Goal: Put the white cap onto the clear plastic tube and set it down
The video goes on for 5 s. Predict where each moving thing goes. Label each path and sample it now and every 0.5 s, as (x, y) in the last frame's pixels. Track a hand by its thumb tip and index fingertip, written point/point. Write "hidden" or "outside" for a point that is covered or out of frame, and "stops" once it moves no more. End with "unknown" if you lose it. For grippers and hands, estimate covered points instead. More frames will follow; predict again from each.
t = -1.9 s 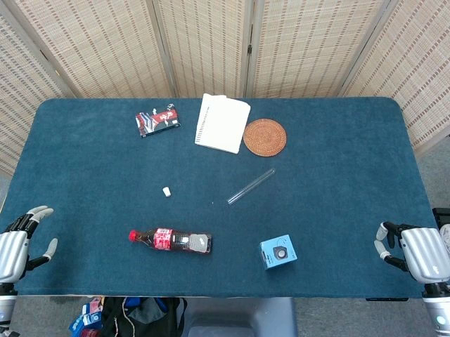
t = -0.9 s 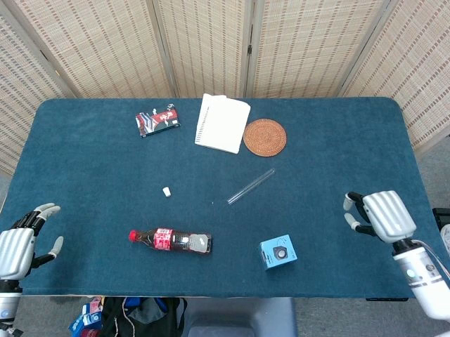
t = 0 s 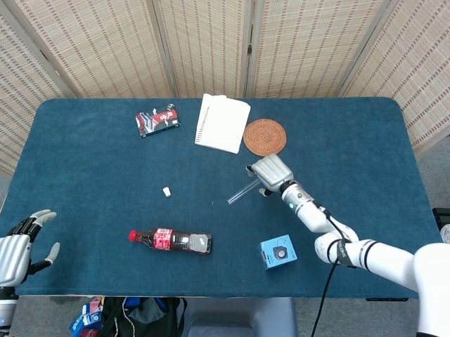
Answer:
clear plastic tube: (251, 186) (251, 186) (251, 186) (252, 186) (253, 185) (258, 180) (294, 169) (329, 179) (332, 184) (335, 186) (338, 187)
left robot hand: (58, 244)/(56, 213) (54, 246)/(51, 216) (50, 246)/(47, 217) (49, 247)/(45, 218) (49, 246)/(45, 217) (53, 228)/(50, 200) (85, 189)/(89, 171) (128, 186)/(132, 173) (149, 183)/(153, 177) (158, 187)/(161, 182) (164, 192)/(167, 187)
right robot hand: (260, 190)/(250, 174) (255, 194)/(244, 180) (249, 193)/(241, 183) (250, 192)/(243, 184) (250, 191)/(245, 183) (253, 185)/(250, 176) (288, 175)/(286, 165) (321, 186)/(320, 176) (324, 191)/(323, 181) (326, 193)/(325, 182) (329, 194)/(328, 184)

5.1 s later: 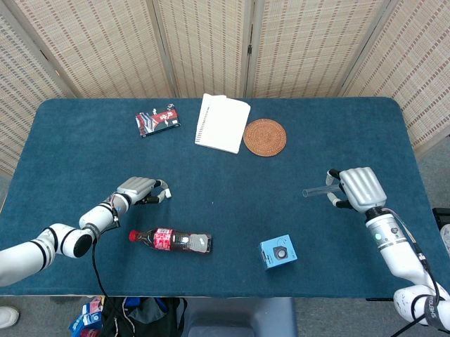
clear plastic tube: (338, 187) (337, 188) (340, 189) (340, 189) (341, 190) (342, 190) (342, 190) (341, 190) (341, 189) (333, 188) (302, 185)
small white cap: (167, 193) (169, 199) (169, 198) (169, 198) (169, 198) (169, 198) (169, 198) (169, 198) (168, 196) (164, 185) (160, 165)
left robot hand: (165, 192)/(167, 188) (167, 201)/(171, 199) (156, 193)/(168, 173) (162, 203)/(173, 181) (165, 205)/(173, 188) (169, 200)/(174, 190) (169, 201)/(173, 192) (169, 201)/(172, 194) (169, 199)/(170, 193) (164, 188)/(166, 181) (158, 168)/(159, 159)
right robot hand: (329, 194)/(328, 184) (328, 194)/(327, 185) (330, 195)/(330, 185) (330, 195)/(330, 185) (331, 196)/(331, 185) (332, 196)/(332, 185) (331, 196)/(331, 186) (330, 196)/(330, 186) (331, 196)/(331, 186) (322, 194)/(322, 184) (291, 189)/(290, 179)

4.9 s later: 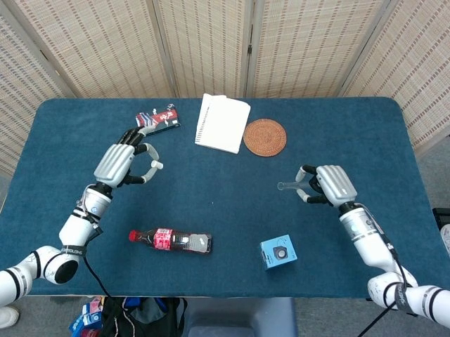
clear plastic tube: (310, 185) (271, 184) (242, 184) (234, 185) (230, 185) (229, 185) (228, 185) (228, 185) (228, 185) (231, 182) (220, 181)
small white cap: (157, 165) (170, 163) (184, 165) (195, 171) (200, 173) (202, 176) (204, 178) (205, 178) (206, 178) (204, 175) (192, 179)
left robot hand: (155, 168)/(157, 159) (168, 167)/(169, 158) (181, 170)/(183, 160) (193, 175)/(195, 166) (198, 177)/(201, 168) (200, 180)/(203, 171) (202, 183)/(206, 173) (204, 183)/(207, 173) (203, 184)/(208, 167) (189, 184)/(198, 139) (162, 181)/(169, 138)
right robot hand: (298, 190)/(298, 180) (260, 187)/(260, 177) (233, 186)/(232, 175) (224, 185)/(224, 175) (221, 186)/(220, 176) (219, 186)/(218, 176) (218, 185)/(217, 176) (217, 185)/(217, 175) (218, 185)/(217, 175) (223, 185)/(223, 175) (215, 185)/(215, 176)

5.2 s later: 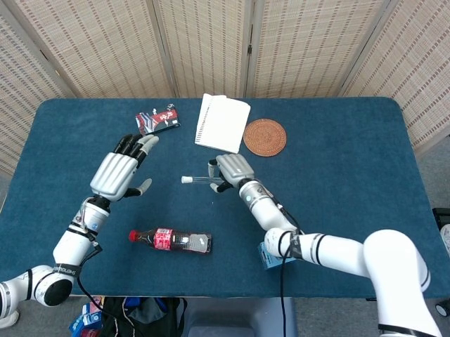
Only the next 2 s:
clear plastic tube: (215, 180) (206, 186) (207, 190) stops
small white cap: (187, 180) (178, 186) (180, 200) stops
left robot hand: (150, 180)/(157, 138) (139, 180)/(144, 139) (136, 183)/(141, 142) (107, 180)/(109, 155) (66, 199)/(62, 171)
right robot hand: (212, 185)/(212, 176) (202, 190)/(202, 182) (205, 192)/(200, 173) (249, 168)/(247, 164) (329, 188)/(327, 184)

